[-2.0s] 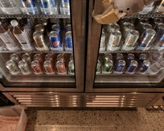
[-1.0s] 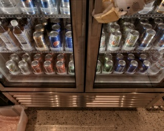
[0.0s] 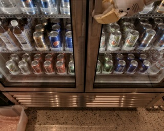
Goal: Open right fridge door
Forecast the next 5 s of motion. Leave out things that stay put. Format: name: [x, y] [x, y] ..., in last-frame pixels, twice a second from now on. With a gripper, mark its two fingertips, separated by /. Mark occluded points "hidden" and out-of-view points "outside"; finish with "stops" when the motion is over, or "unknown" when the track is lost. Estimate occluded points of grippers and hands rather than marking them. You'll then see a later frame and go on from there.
steel-framed glass fridge door: [126, 46] [126, 46] [126, 47] [126, 47] [126, 48] stops
gripper: [93, 14]/[94, 10] [93, 14]/[94, 11] [93, 15]/[94, 11] [93, 16]/[95, 13] [94, 19]/[96, 15] [95, 21]/[96, 16] [96, 23]/[98, 17] [98, 26]/[99, 20] [101, 37]/[102, 19] [107, 50]/[107, 12] [130, 60]/[139, 2]

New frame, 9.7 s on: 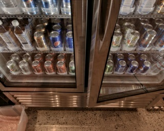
gripper: outside outside outside [118, 61]/[142, 11] [109, 61]/[130, 14] [96, 60]/[114, 18] [90, 50]/[104, 20] [96, 37]/[102, 23] [100, 30]/[101, 27] stops

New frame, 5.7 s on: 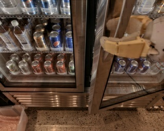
gripper: [101, 40]/[107, 25] [116, 60]/[142, 12] [128, 69]/[163, 18] [114, 72]/[143, 21] [101, 76]/[122, 24] [99, 77]/[122, 26] [99, 82]/[120, 25] [102, 83]/[118, 25] [96, 64]/[114, 24] [101, 49]/[113, 24] [103, 45]/[113, 24]

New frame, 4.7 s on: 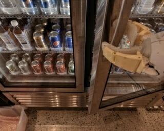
steel-framed glass fridge door: [127, 53] [127, 53] [128, 54] [129, 55] [130, 56] [131, 57] [131, 58] [132, 58] [132, 59] [133, 60] [135, 62]
gripper: [103, 45]/[113, 24] [104, 44]/[113, 24] [108, 44]/[113, 27] [112, 43]/[114, 32] [116, 43]/[117, 39] [116, 45]/[117, 41] [117, 46]/[118, 43] [120, 48]/[121, 43] [122, 49]/[123, 45] [124, 62]/[130, 44] outside

